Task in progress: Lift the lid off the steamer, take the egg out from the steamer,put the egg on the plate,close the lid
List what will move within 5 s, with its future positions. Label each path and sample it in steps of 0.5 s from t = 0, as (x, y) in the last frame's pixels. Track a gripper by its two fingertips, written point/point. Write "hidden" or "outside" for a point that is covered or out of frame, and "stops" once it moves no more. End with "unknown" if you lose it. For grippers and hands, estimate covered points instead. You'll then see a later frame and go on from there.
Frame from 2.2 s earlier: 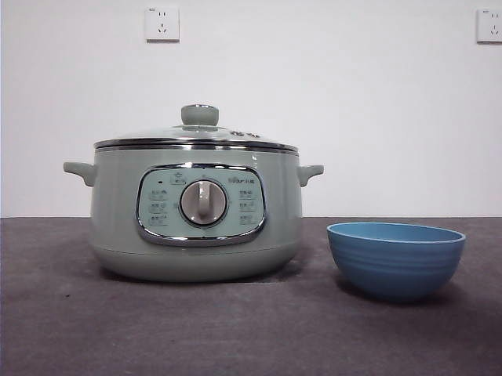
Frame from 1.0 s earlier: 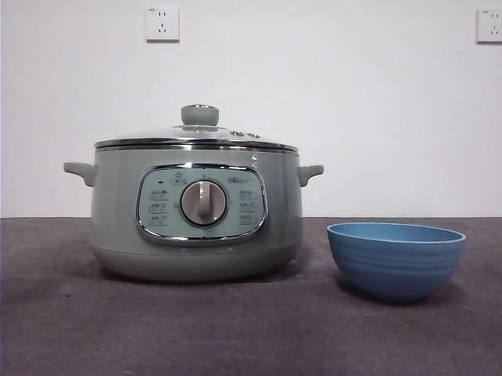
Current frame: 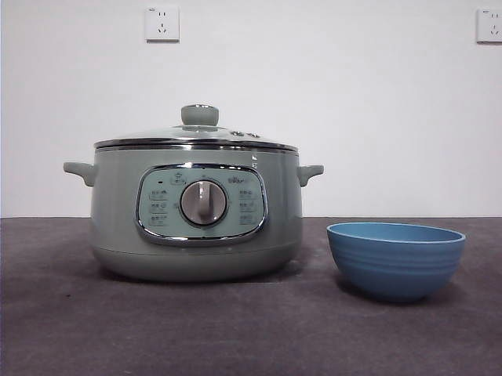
glass lid with knob: (197, 133) (197, 133) (197, 133) (197, 133) (197, 133) (197, 133) (198, 133) (195, 111) (143, 40) hidden hidden
left gripper: outside outside outside (140, 29)/(184, 21) (183, 93)/(231, 81) (191, 122)/(227, 117) (194, 125)/(218, 122) (187, 99)/(214, 95) outside outside outside
right gripper: outside outside outside outside outside outside outside outside (376, 0)/(425, 9) (298, 12)/(354, 50) (192, 92)/(255, 117)

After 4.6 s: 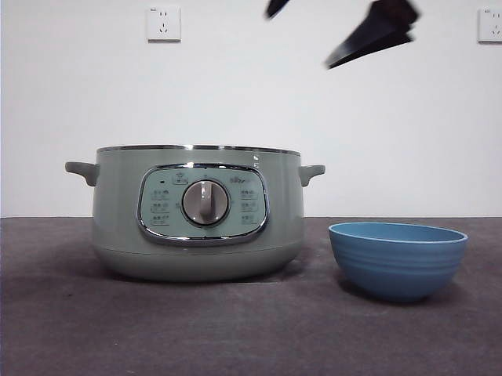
glass lid with knob: hidden hidden hidden hidden hidden hidden hidden hidden hidden (67, 0) (112, 24)
brown egg: hidden hidden hidden hidden hidden (201, 151) hidden (408, 123) hidden hidden hidden
right gripper: (267, 17)/(327, 66) (172, 112)/(236, 132) (167, 161)/(229, 179) (164, 200)/(224, 215) (169, 188)/(219, 199) (180, 157)/(213, 162) outside (377, 129)/(421, 137) (369, 235)/(412, 241) (355, 266)/(395, 275) (349, 138)/(394, 155)

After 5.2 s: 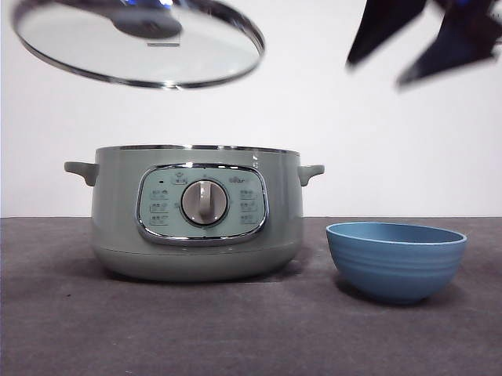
glass lid with knob: (140, 38) (184, 113) (189, 127) (197, 132) stops
left gripper: (133, 16)/(169, 11) (179, 92)/(207, 91) (187, 115)/(213, 112) (193, 125)/(219, 122) (193, 125)/(218, 122) (173, 114)/(224, 105) outside outside outside outside outside

